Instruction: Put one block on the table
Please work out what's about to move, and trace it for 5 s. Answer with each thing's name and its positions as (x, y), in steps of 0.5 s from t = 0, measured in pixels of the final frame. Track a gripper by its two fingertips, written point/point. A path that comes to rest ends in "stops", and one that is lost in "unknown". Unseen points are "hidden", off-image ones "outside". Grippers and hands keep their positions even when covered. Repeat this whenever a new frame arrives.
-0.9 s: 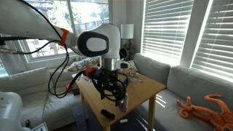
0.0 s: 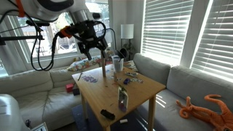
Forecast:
wooden block: hidden (102, 46) (102, 46) (102, 46) (102, 46) (102, 46) (102, 46) (102, 42) (102, 43) (107, 60) (107, 73)
gripper: (105, 59)/(92, 61) (104, 47)/(91, 50) (100, 42)/(88, 44) (105, 38)/(95, 39) (106, 39)/(97, 40) (105, 41)/(97, 41) (106, 43)/(99, 43) (105, 40)/(101, 40) (100, 32)/(96, 32) (110, 58)/(107, 57) (110, 71)/(107, 70)

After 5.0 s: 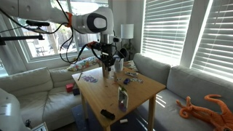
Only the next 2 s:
wooden block: (107, 73) (114, 75) (116, 78) stops
gripper: (110, 71)/(107, 70) (117, 73)/(114, 72) (120, 75)/(118, 74) (119, 77)/(117, 76) (120, 78)/(116, 76)

